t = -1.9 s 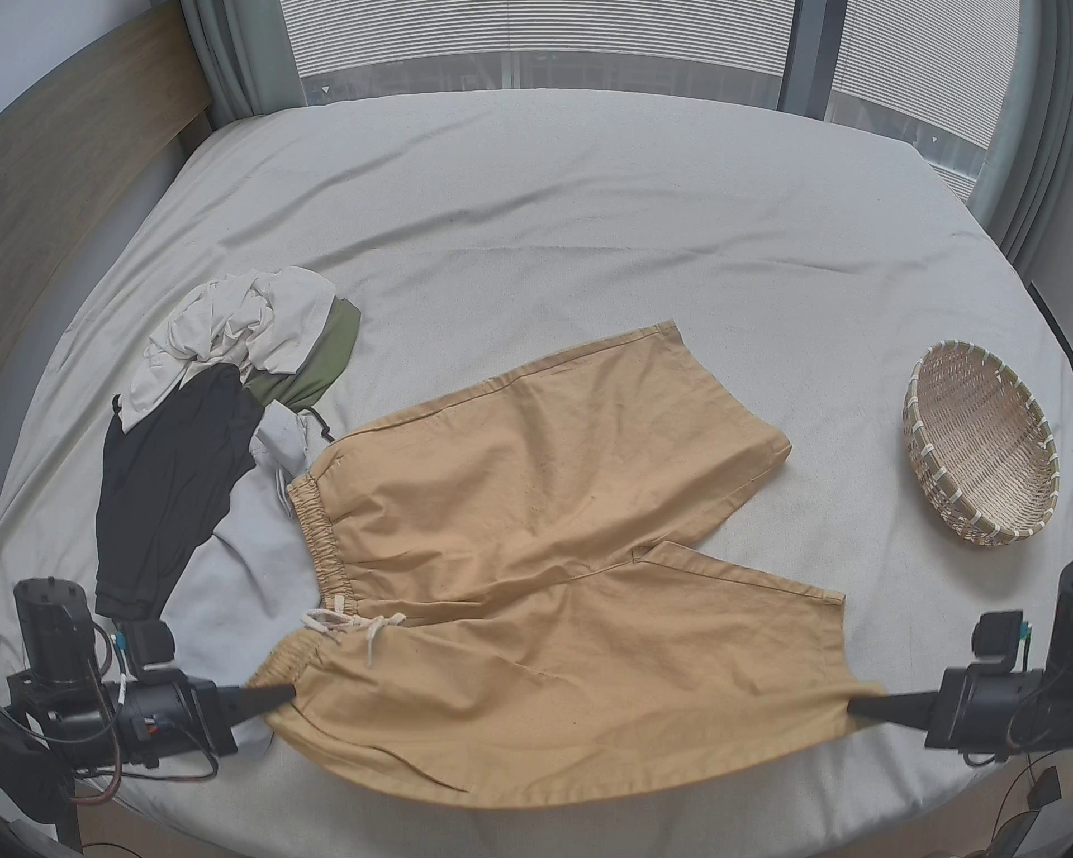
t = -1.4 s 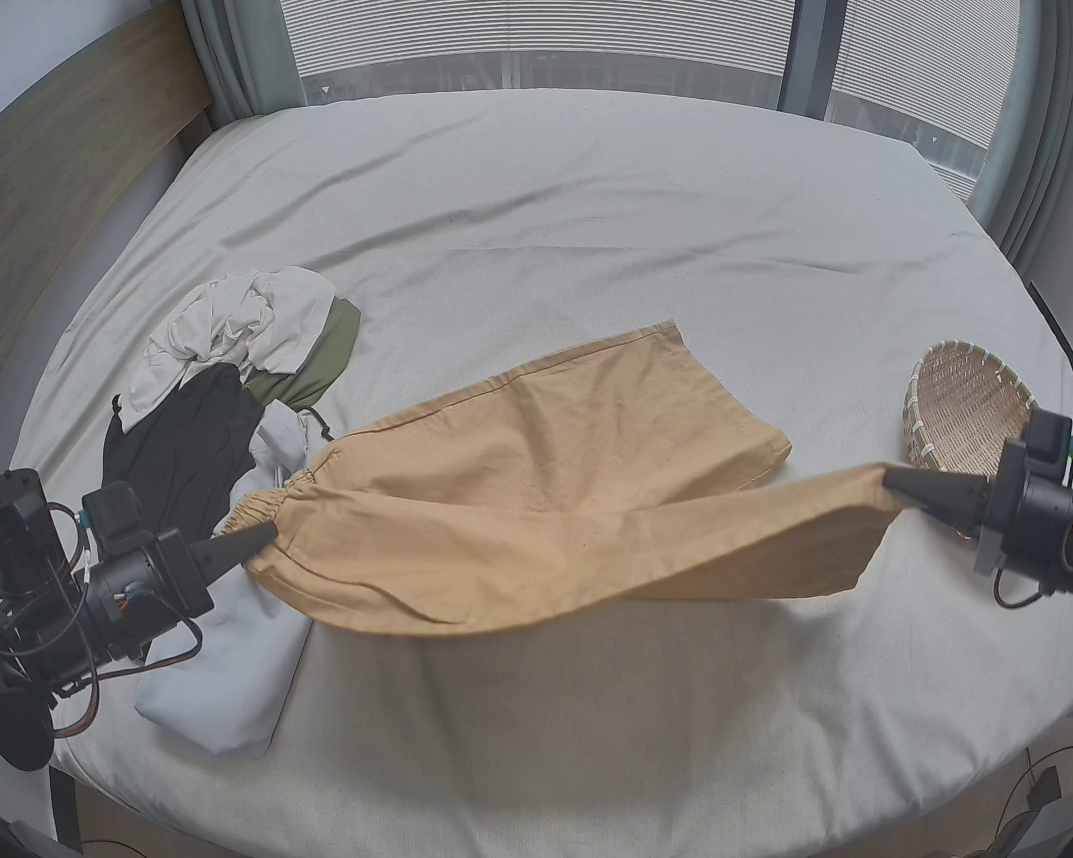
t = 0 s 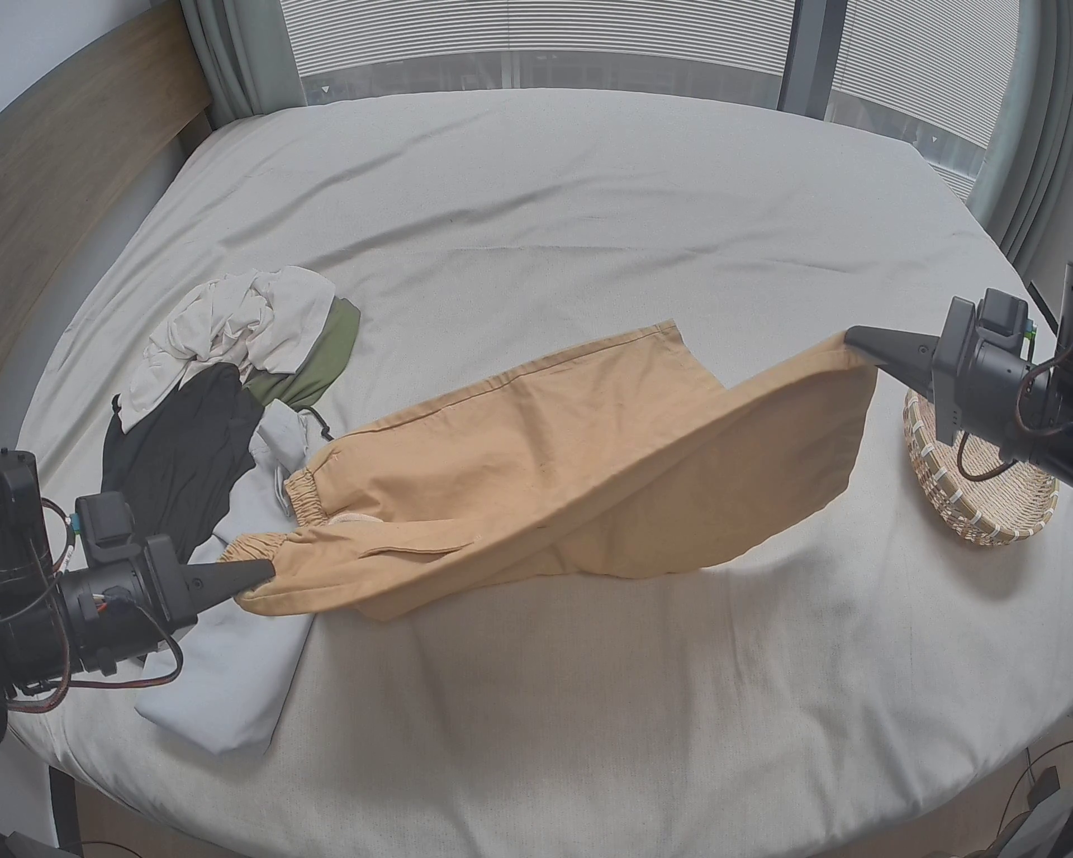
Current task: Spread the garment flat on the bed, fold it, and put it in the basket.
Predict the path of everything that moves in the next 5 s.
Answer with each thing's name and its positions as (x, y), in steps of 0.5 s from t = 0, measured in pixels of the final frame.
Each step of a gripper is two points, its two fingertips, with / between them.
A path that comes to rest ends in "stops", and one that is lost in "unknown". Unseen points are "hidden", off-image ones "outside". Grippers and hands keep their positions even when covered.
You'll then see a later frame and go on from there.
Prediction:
tan shorts: (578, 476) (573, 471) (568, 467) (558, 464) (554, 466) (543, 474) (540, 476) (540, 476) (540, 476) (535, 473) (557, 478)
robot's left gripper: (264, 565)/(268, 562) (266, 552)/(270, 549) (280, 540)/(284, 535) (278, 509)/(281, 503) (288, 507)/(292, 499) (248, 532)/(281, 465) (260, 540)/(293, 473) (289, 565)/(324, 504) (287, 564)/(322, 503) (287, 562)/(323, 501) (292, 582)/(331, 525)
robot's right gripper: (852, 317)/(853, 321) (820, 286)/(822, 291) (789, 288)/(791, 292) (762, 297)/(764, 301) (750, 291)/(752, 294) (729, 265)/(764, 318) (761, 367)/(798, 419) (760, 451)/(799, 502) (719, 424)/(755, 478) (706, 440)/(714, 451) (746, 438)/(748, 442)

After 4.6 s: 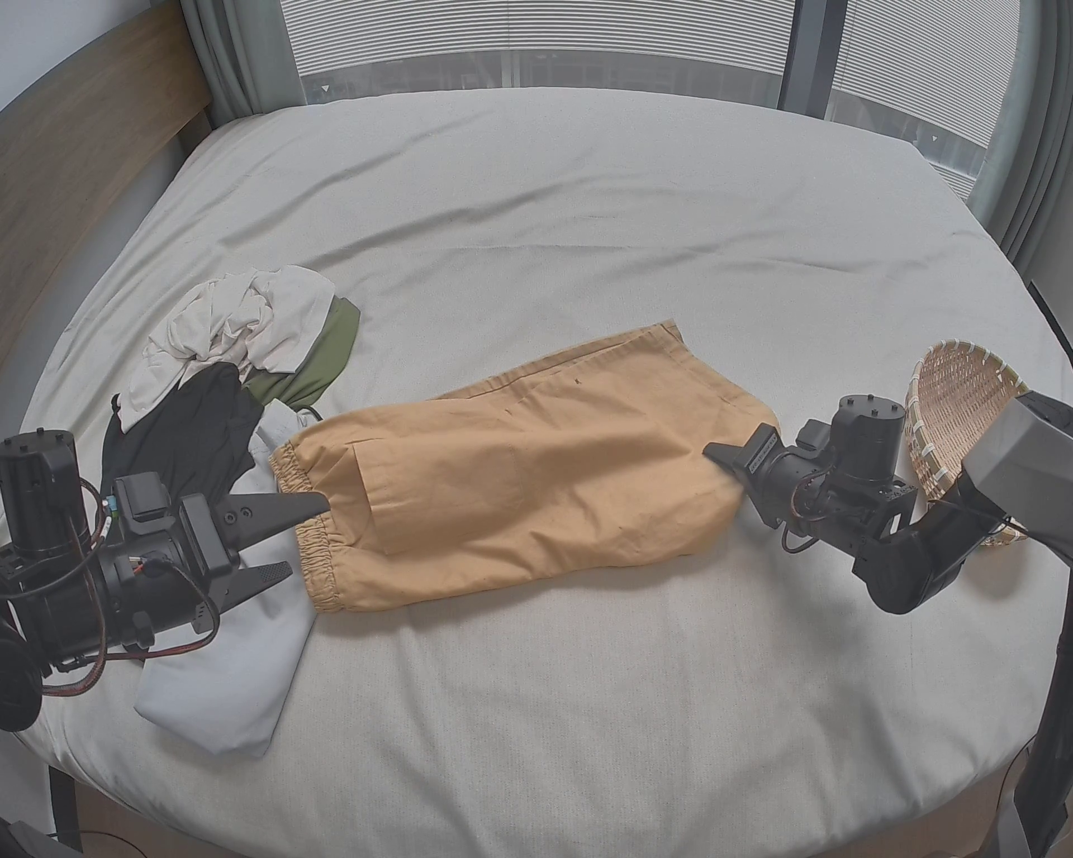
tan shorts: (533, 473) (563, 479) (613, 494) (652, 506) (652, 508) (652, 509) (633, 515) (614, 521) (549, 554) (543, 564) (577, 559)
robot's left gripper: (288, 565)/(324, 504) (295, 584)/(334, 528) (322, 578)/(368, 530) (371, 584)/(425, 546) (399, 583)/(456, 545) (431, 568)/(488, 532) (458, 560)/(469, 552) (402, 557)/(408, 551) (308, 584)/(313, 577) (264, 597)/(269, 591) (368, 556)/(375, 551)
robot's right gripper: (711, 440)/(713, 444) (760, 440)/(762, 443) (838, 455)/(839, 459) (851, 448)/(872, 493) (882, 469)/(903, 519) (929, 468)/(942, 519) (944, 452)/(952, 504) (933, 455)/(944, 507) (911, 450)/(927, 504) (901, 452)/(919, 505) (894, 457)/(913, 509)

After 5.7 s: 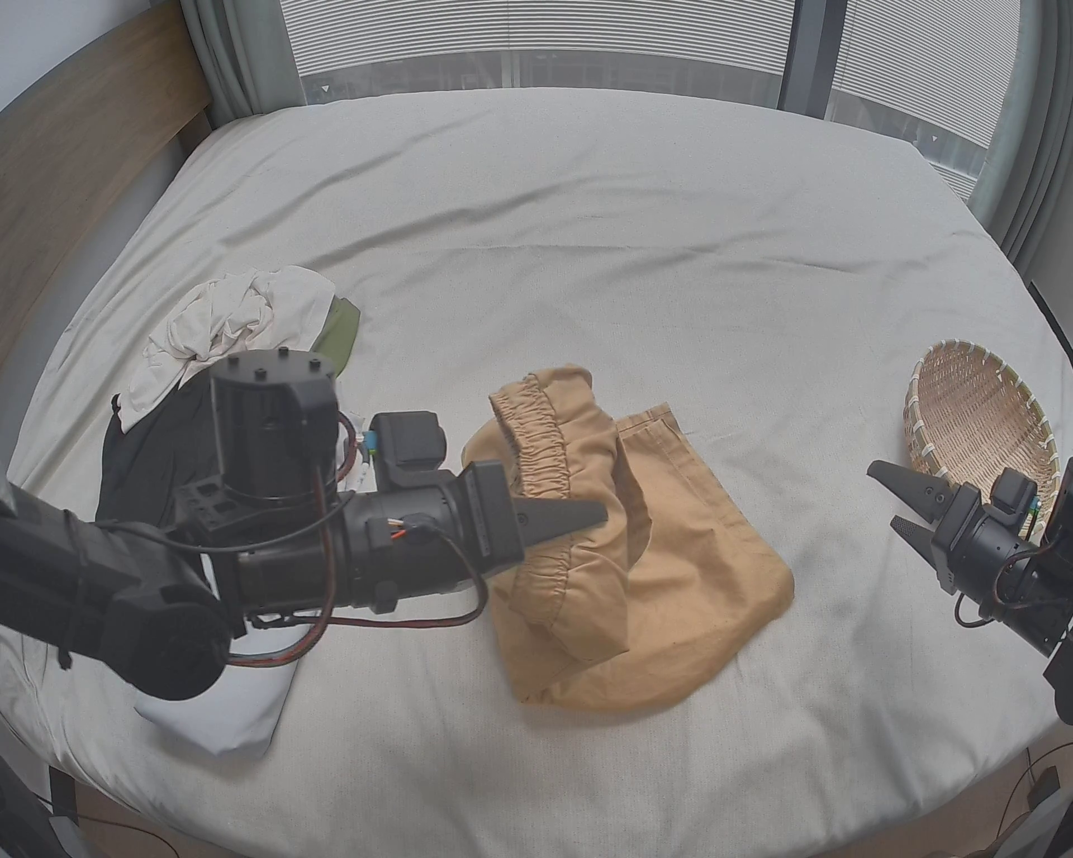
tan shorts: (624, 553) (624, 556) (624, 558) (624, 558) (624, 558) (624, 558) (620, 557) (641, 563) (714, 508) (833, 419) (941, 345)
robot's left gripper: (599, 514)/(609, 509) (660, 509)/(670, 504) (631, 514)/(708, 479) (569, 571)/(651, 543) (448, 587)/(522, 559) (382, 605)/(442, 577) (360, 625)/(415, 600) stops
robot's right gripper: (877, 460)/(898, 512) (869, 452)/(892, 505) (865, 469)/(889, 520) (826, 532)/(855, 575) (767, 577)/(803, 616) (708, 560)/(748, 596) (703, 559)/(714, 569) (718, 534)/(723, 540) (785, 437)/(787, 446) (914, 313)/(915, 324) (1020, 264)/(1023, 276)

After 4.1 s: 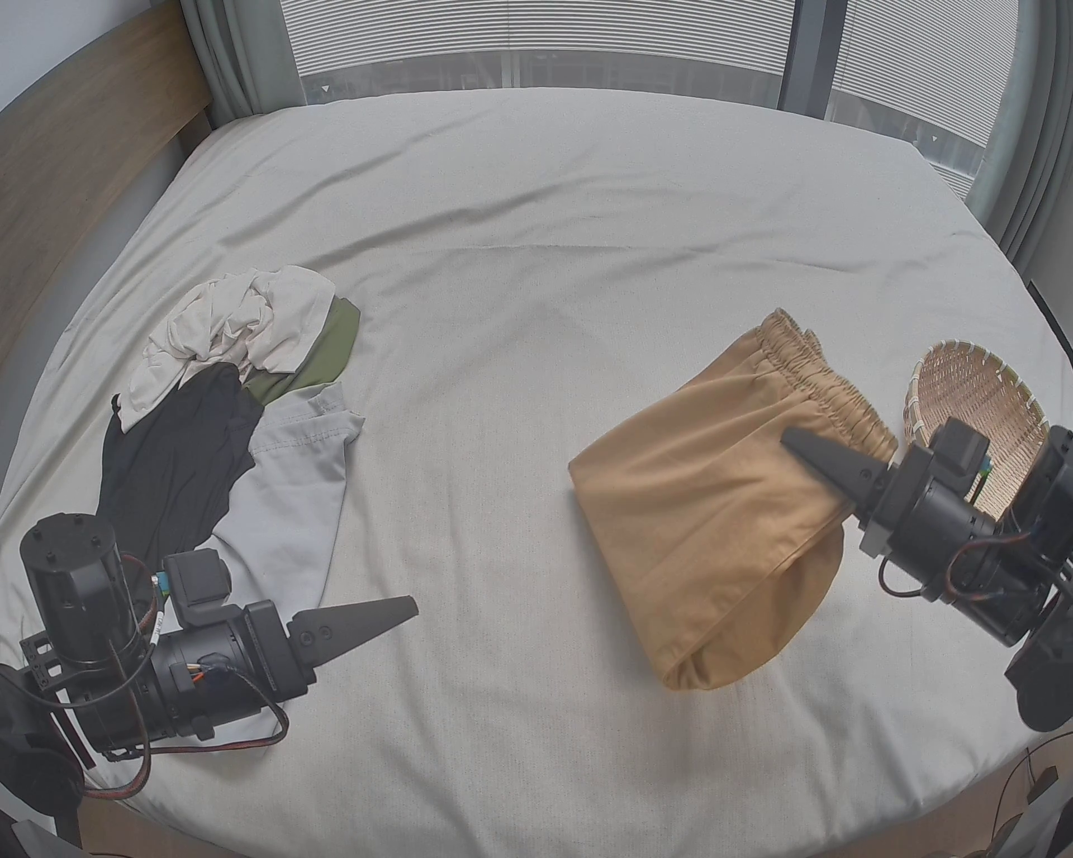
tan shorts: (731, 494) (859, 400) (946, 346) (972, 351) (991, 358) (984, 370) (980, 385) (974, 399) (978, 428) (979, 443) (974, 441)
robot's left gripper: (358, 633)/(411, 606) (358, 630)/(411, 603) (359, 629)/(411, 603) (358, 629)/(410, 603) (357, 627)/(408, 602) (357, 630)/(408, 606) (357, 630)/(408, 605) (357, 626)/(408, 601) (361, 616)/(410, 594) (359, 610)/(410, 629) (251, 630)/(265, 683)
robot's right gripper: (800, 417)/(801, 426) (940, 298)/(942, 309) (1030, 264)/(1033, 276) (1047, 276)/(1050, 287) (1036, 308)/(1040, 318) (1032, 321)/(1035, 331) (1031, 331)/(1035, 341) (1016, 328)/(1044, 382) (1034, 310)/(1070, 361) (957, 384)/(990, 414) (1019, 520)/(1033, 519)

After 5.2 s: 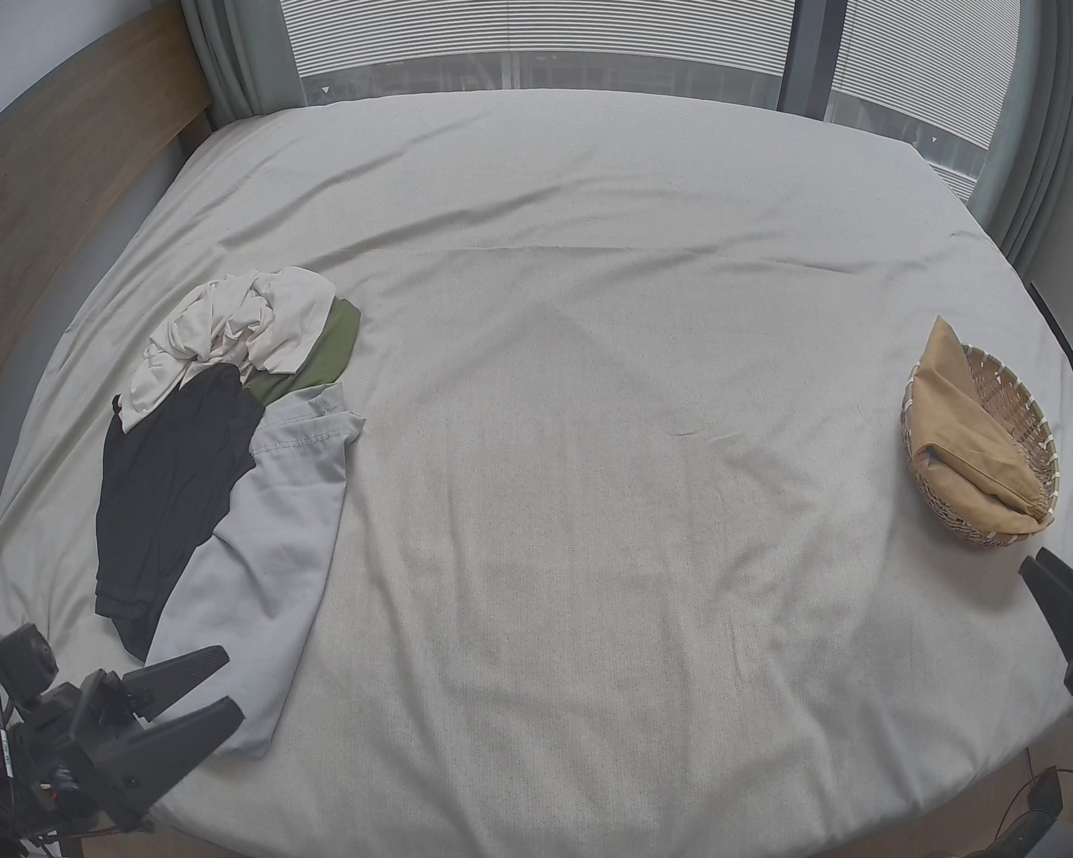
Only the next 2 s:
robot's left gripper: (215, 655)/(226, 713) (152, 701)/(165, 771) (118, 738)/(162, 809) (78, 721)/(141, 773) (58, 715)/(136, 773)
robot's right gripper: (1035, 561)/(1049, 552) (1028, 682)/(1050, 650) (1019, 698)/(1071, 676) (1012, 709)/(1068, 677) (1018, 709)/(1072, 676)

